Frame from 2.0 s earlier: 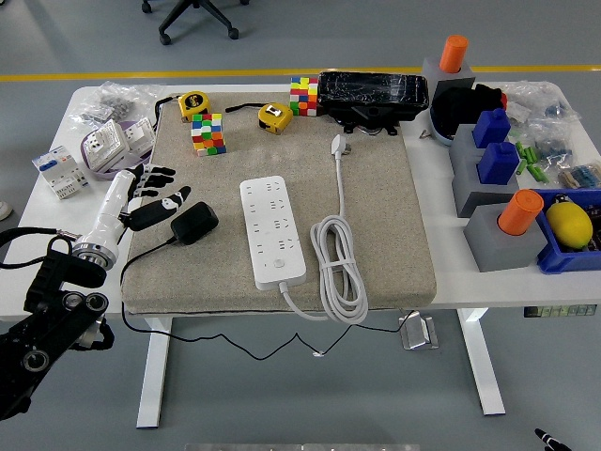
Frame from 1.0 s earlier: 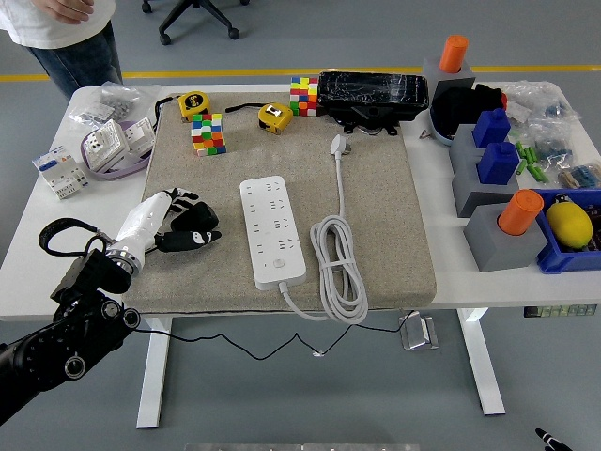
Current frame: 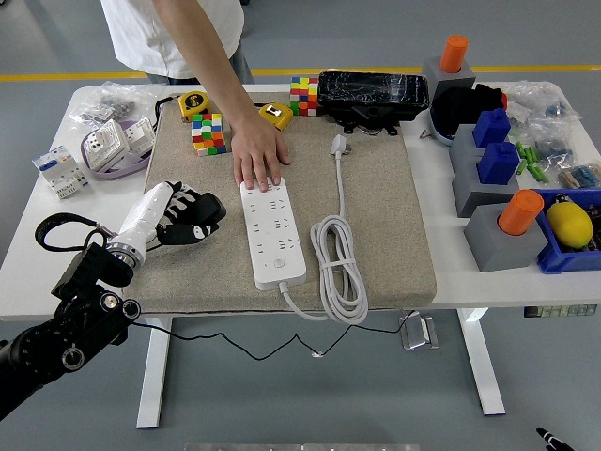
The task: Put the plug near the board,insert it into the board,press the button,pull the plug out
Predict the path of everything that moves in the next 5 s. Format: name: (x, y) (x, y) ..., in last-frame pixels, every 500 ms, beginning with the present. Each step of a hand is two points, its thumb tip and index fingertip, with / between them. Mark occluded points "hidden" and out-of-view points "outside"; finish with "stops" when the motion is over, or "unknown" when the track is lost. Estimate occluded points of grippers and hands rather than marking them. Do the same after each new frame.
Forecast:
black power adapter plug: (202, 212) (239, 212) (242, 220) (237, 223) stops
left robot hand: (217, 226)/(200, 196) (253, 228)/(239, 195) (254, 236)/(243, 202) (248, 239)/(235, 204) (246, 244)/(235, 207) (248, 244)/(238, 207) (254, 243)/(245, 204) (257, 208)/(240, 168) (247, 217)/(226, 189) (243, 238)/(227, 213) (251, 239)/(233, 217)

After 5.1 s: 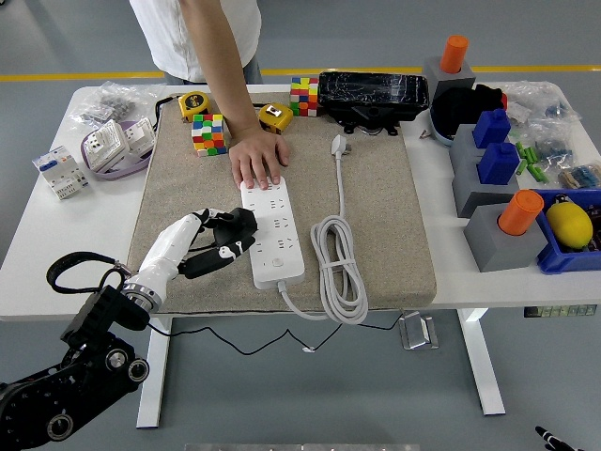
left robot hand: (254, 239)/(234, 217) (267, 231)/(244, 208) (288, 227)/(269, 203) (304, 231)/(286, 204) (309, 223)/(292, 195) (322, 249)/(308, 221) (303, 285)/(302, 248) (276, 305)/(288, 261) (272, 306)/(284, 262) (281, 291)/(289, 252) (292, 246)/(291, 235)

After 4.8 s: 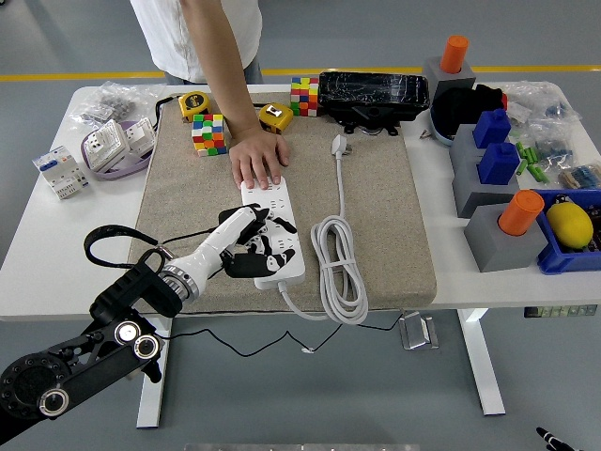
left robot hand: (294, 251)/(296, 231) (289, 238)/(283, 241) (288, 235)/(280, 242) (283, 272)/(282, 250) (273, 301)/(281, 257) (270, 304)/(279, 262) (281, 288)/(287, 249) (269, 207)/(260, 198) (272, 207)/(262, 184) (272, 235)/(262, 189) (263, 232)/(253, 194)

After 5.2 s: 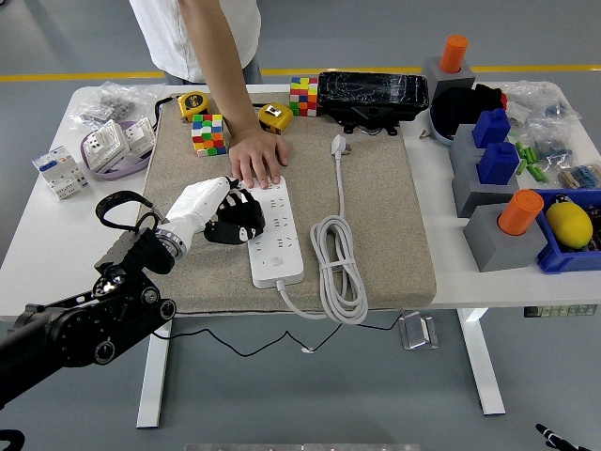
black power adapter plug: (240, 219) (239, 212) (205, 217) (200, 224) stops
left robot hand: (259, 231)/(250, 196) (260, 220)/(252, 190) (226, 223)/(217, 194) (224, 225)/(212, 194) (226, 202)/(205, 167) (202, 176)/(185, 159) (190, 174)/(178, 162) (187, 191)/(175, 180) (182, 203)/(172, 193) stops
right robot hand: (535, 426)/(546, 444) (535, 427)/(546, 445) (534, 428)/(544, 446) (534, 428)/(544, 446) (534, 429)/(545, 447) (535, 430)/(545, 448) (537, 435)/(547, 449) (539, 444)/(550, 449) outside outside outside
human hand: (286, 164)/(277, 182) (286, 164)/(277, 182) (247, 119)/(233, 138) (98, 26)/(88, 32) outside outside outside outside outside outside outside

